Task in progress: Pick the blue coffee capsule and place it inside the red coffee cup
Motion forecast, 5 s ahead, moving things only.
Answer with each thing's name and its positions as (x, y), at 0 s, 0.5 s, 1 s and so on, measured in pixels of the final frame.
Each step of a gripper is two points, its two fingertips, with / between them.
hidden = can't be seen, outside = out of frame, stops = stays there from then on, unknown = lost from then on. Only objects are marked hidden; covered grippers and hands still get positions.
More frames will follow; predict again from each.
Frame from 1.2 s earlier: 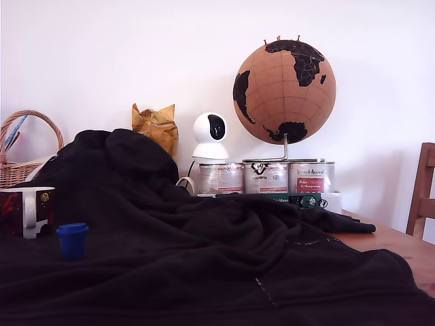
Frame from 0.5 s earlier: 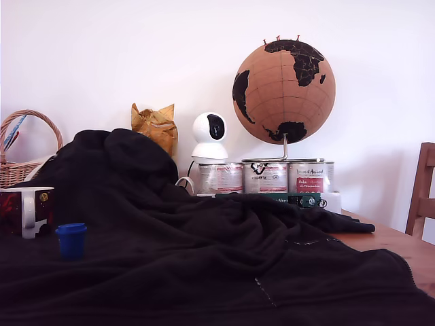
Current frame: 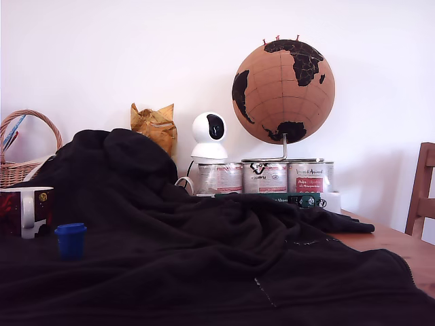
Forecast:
blue coffee capsule: (71, 240) (71, 240) (71, 240) (71, 240) (75, 231) (95, 154) (35, 156) hidden hidden hidden hidden
gripper: outside (22, 178)/(39, 175) (44, 211)/(83, 211) (65, 231)/(96, 231) (75, 221)/(93, 222) (90, 147)/(107, 147) (31, 155)/(49, 154) (15, 164)/(46, 163) (12, 106)/(38, 104) (31, 70)/(46, 64) outside

